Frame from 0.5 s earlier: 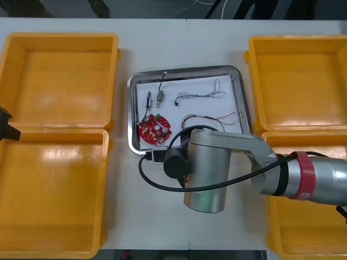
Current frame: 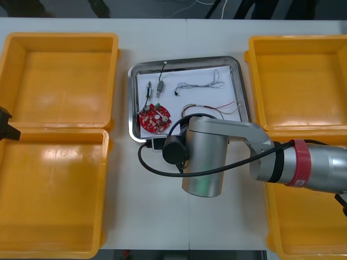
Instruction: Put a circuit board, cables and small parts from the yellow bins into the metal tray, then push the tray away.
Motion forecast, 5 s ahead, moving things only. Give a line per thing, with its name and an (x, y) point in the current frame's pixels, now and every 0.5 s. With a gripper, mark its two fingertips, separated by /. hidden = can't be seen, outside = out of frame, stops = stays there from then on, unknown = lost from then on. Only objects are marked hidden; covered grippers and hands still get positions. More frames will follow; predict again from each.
metal tray with paper liner: (189, 99) (188, 89) (187, 80) (188, 72) (189, 65) (188, 63) (184, 61) (185, 57) stops
right gripper: (195, 133)/(195, 139) (193, 123)/(193, 128) (192, 113)/(192, 118) (192, 104)/(192, 109) (192, 96)/(192, 101) (190, 94)/(190, 99) (188, 91)/(188, 96) (188, 87)/(188, 92) (186, 83)/(186, 88) (183, 79)/(183, 84) (197, 90)/(196, 97)

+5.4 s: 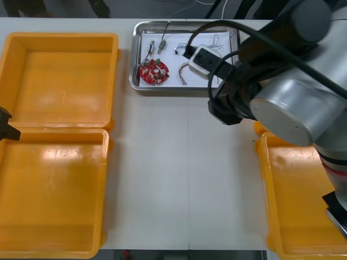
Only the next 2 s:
right gripper: (210, 102)/(209, 110) (284, 113)/(286, 120) (324, 128)/(325, 136) (332, 132)/(333, 140) (332, 134)/(333, 142)

